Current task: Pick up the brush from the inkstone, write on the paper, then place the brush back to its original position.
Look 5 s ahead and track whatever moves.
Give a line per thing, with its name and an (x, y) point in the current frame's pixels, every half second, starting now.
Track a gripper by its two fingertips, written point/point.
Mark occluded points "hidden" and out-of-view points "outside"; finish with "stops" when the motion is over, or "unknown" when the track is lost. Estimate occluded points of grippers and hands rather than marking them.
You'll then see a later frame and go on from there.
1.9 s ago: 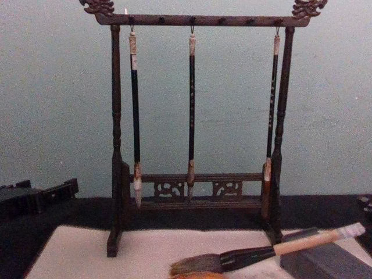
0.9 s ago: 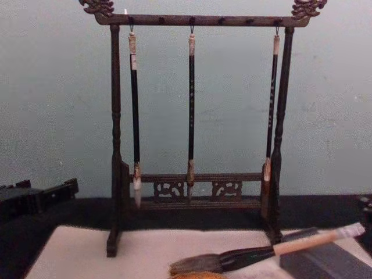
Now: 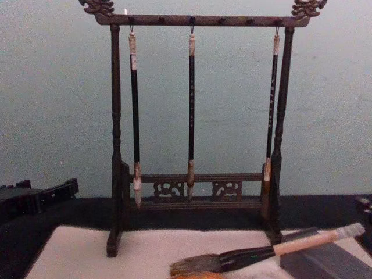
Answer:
right gripper: (357, 202)/(371, 203) (348, 210)/(371, 211) (343, 217)/(371, 217) (341, 224)/(371, 223) (337, 226)/(371, 224) (324, 222)/(362, 224) (316, 219)/(354, 224) (313, 219)/(351, 223) (311, 219)/(349, 224) (309, 218)/(348, 223) (310, 213)/(348, 219)

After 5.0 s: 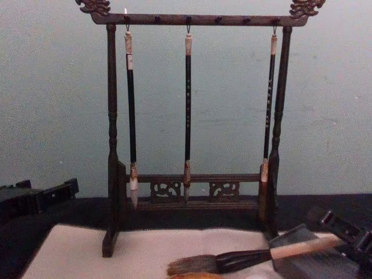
large calligraphy brush with wooden handle: (257, 255) (257, 257) (257, 257) (257, 257) (257, 257) (257, 257) (257, 256) (256, 256) (256, 255) (252, 252) (241, 246)
right gripper: (310, 213)/(348, 219) (316, 213)/(352, 219) (322, 213)/(357, 220) (325, 214)/(360, 221) (325, 216)/(359, 222) (326, 217)/(359, 223) (328, 221)/(350, 225) (332, 226)/(341, 226) (333, 226)/(338, 226) (327, 220)/(331, 220) (311, 207)/(316, 207)

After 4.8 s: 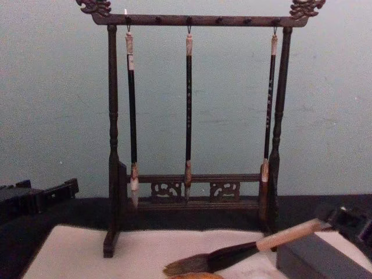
large calligraphy brush with wooden handle: (246, 248) (233, 244) (234, 240) (234, 234) (225, 232) (208, 234) (197, 237) (188, 242) (177, 255) (171, 269) (189, 267)
right gripper: (317, 211)/(322, 211) (301, 202)/(306, 202) (301, 192)/(306, 192) (300, 180)/(305, 180) (287, 168)/(292, 168) (261, 157)/(266, 157) (235, 147)/(241, 147) (211, 140)/(217, 140) (190, 142)/(196, 141) (182, 152)/(188, 150) (206, 155)/(212, 153)

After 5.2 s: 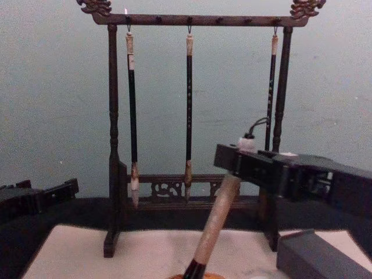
large calligraphy brush with wooden handle: (196, 266) (223, 260) (210, 258) (197, 271) (198, 278) (219, 278) (236, 268) (233, 240) (226, 205) (228, 183) (237, 185)
right gripper: (216, 156)/(222, 154) (241, 148)/(248, 146) (222, 134)/(228, 133) (194, 151)/(201, 149) (190, 163)/(197, 161) (222, 162)/(229, 161) (244, 143)/(250, 142) (240, 114)/(246, 115) (235, 84)/(241, 85) (240, 71)/(246, 73) (252, 82)/(257, 84)

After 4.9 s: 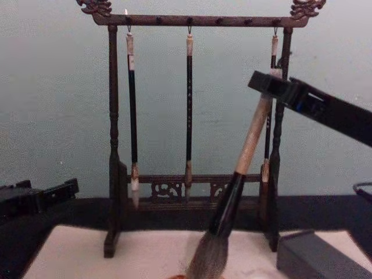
large calligraphy brush with wooden handle: (235, 184) (242, 192) (249, 200) (255, 208) (262, 214) (269, 219) (271, 227) (272, 235) (274, 239) (272, 238) (276, 238)
right gripper: (251, 79)/(256, 81) (257, 95)/(262, 96) (263, 110)/(268, 111) (269, 126)/(275, 127) (278, 137)/(284, 138) (289, 143)/(295, 144) (297, 157)/(302, 158) (303, 172)/(308, 173) (306, 181)/(311, 181) (302, 181)/(315, 182) (293, 179)/(331, 185)

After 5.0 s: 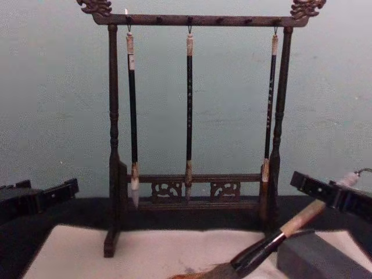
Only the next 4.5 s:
large calligraphy brush with wooden handle: (276, 238) (284, 249) (285, 254) (287, 260) stops
right gripper: (293, 179)/(331, 185) (308, 200)/(360, 203) (318, 204)/(365, 207) (329, 208)/(370, 211) (338, 206)/(371, 205) (341, 193)/(371, 184) (319, 183)/(367, 166) (294, 195)/(345, 171) (287, 201)/(338, 174) (288, 201)/(338, 174)

